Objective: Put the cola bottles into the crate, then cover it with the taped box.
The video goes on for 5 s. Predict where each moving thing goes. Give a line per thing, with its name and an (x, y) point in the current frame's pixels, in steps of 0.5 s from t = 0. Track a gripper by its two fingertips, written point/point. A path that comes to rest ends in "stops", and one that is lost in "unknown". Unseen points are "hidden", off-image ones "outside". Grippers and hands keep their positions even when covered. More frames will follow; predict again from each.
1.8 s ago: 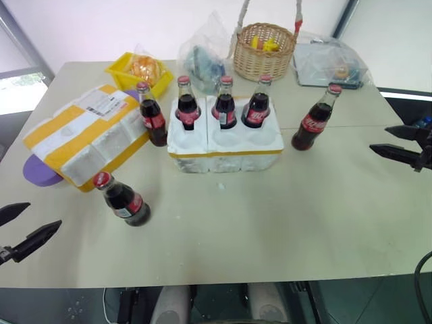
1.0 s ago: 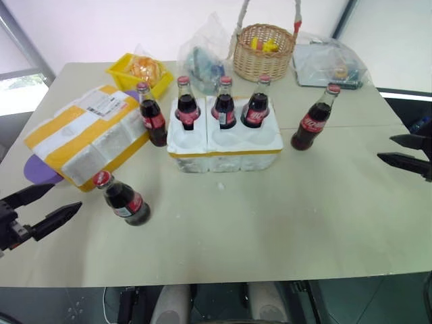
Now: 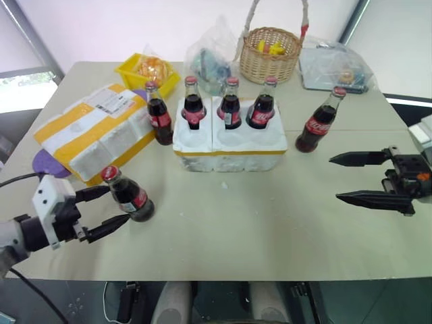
glass cola bottle: (127, 198) (127, 198) (134, 187) (177, 113) (215, 109) (246, 110) (240, 120) (235, 128) (230, 128) stops
left gripper: (112, 188)/(131, 215) (127, 185)/(146, 206) (137, 180)/(153, 200) (184, 112)/(198, 138) (219, 109)/(231, 130) (247, 110)/(259, 128) (243, 114)/(255, 137) (238, 117)/(251, 143) (197, 97)/(211, 124) (147, 106)/(170, 121) (135, 109)/(160, 121)
right gripper: (329, 161)/(335, 196) (317, 162)/(329, 201) (314, 160)/(323, 198) (306, 163)/(311, 199) (304, 157)/(305, 192) (305, 150)/(302, 183) (306, 147)/(301, 179) (306, 145)/(300, 176) (302, 148)/(296, 178) (301, 145)/(296, 175) (301, 143)/(297, 174)

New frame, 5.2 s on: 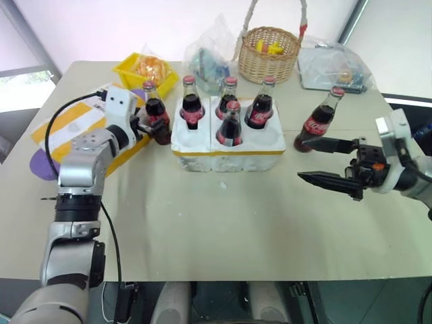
glass cola bottle: (157, 116) (157, 116) (157, 116) (156, 113) (151, 113) (143, 53) (187, 105) (188, 104) (192, 115) (191, 129) (191, 129)
left gripper: (141, 108)/(164, 121) (149, 108)/(173, 119) (153, 114)/(172, 127) (150, 114)/(170, 126) (145, 114)/(166, 126) (154, 65)/(172, 81) (191, 112)/(202, 128) (190, 111)/(201, 127) (192, 122)/(204, 138) (178, 122)/(194, 144) (163, 132)/(166, 169)
right gripper: (302, 142)/(297, 173) (303, 140)/(298, 171) (302, 140)/(298, 171) (302, 139)/(298, 169) (302, 136)/(298, 167) (299, 138)/(296, 167) (303, 140)/(297, 170) (306, 140)/(299, 170) (308, 138)/(300, 169) (305, 138)/(298, 168) (329, 135)/(314, 157)

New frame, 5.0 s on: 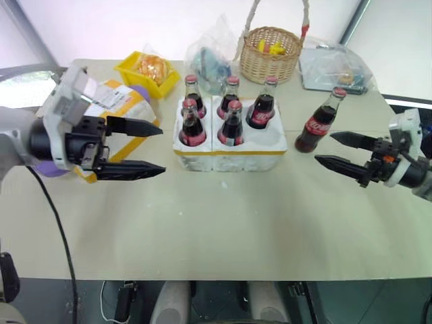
glass cola bottle: (318, 122) (318, 122) (318, 122) (322, 112) (326, 76) (277, 110) (264, 128) stops
foam box with yellow tape: (93, 130) (93, 130) (93, 130) (93, 130) (93, 130) (93, 130) (93, 130) (93, 130) (93, 130) (93, 130) (96, 83)
left gripper: (163, 132)/(166, 169) (169, 125)/(178, 158) (176, 123)/(186, 156) (177, 123)/(188, 156) (179, 126)/(190, 159) (180, 126)/(191, 160) (163, 130)/(178, 160) (88, 148)/(121, 169) (17, 170)/(49, 196) (42, 153)/(61, 170) (37, 105)/(55, 122)
right gripper: (329, 135)/(314, 157) (336, 124)/(314, 135) (326, 120)/(301, 126) (322, 108)/(303, 116) (323, 79)/(301, 88) (274, 112)/(257, 126) (272, 121)/(256, 141) (313, 117)/(304, 146) (311, 116)/(306, 147) (315, 111)/(313, 148) (316, 110)/(314, 148)

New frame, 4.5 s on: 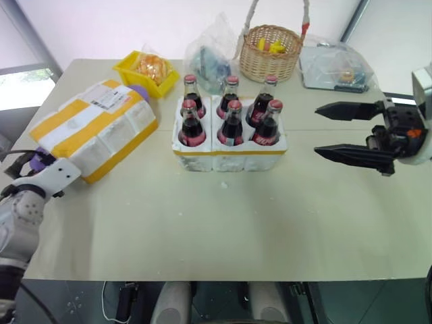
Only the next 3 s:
foam box with yellow tape: (93, 130) (96, 83) (99, 36) (158, 35) (218, 77) (229, 101) (229, 105)
left gripper: (42, 153)/(61, 170) (37, 105)/(55, 122) (31, 58)/(48, 74) (83, 44)/(94, 59) (144, 70)/(149, 82) (161, 93)/(163, 104) (158, 109)/(156, 135)
right gripper: (315, 111)/(313, 148) (316, 110)/(314, 148) (317, 110)/(314, 147) (319, 109)/(316, 144) (325, 107)/(320, 141) (328, 103)/(321, 138) (324, 106)/(318, 139)

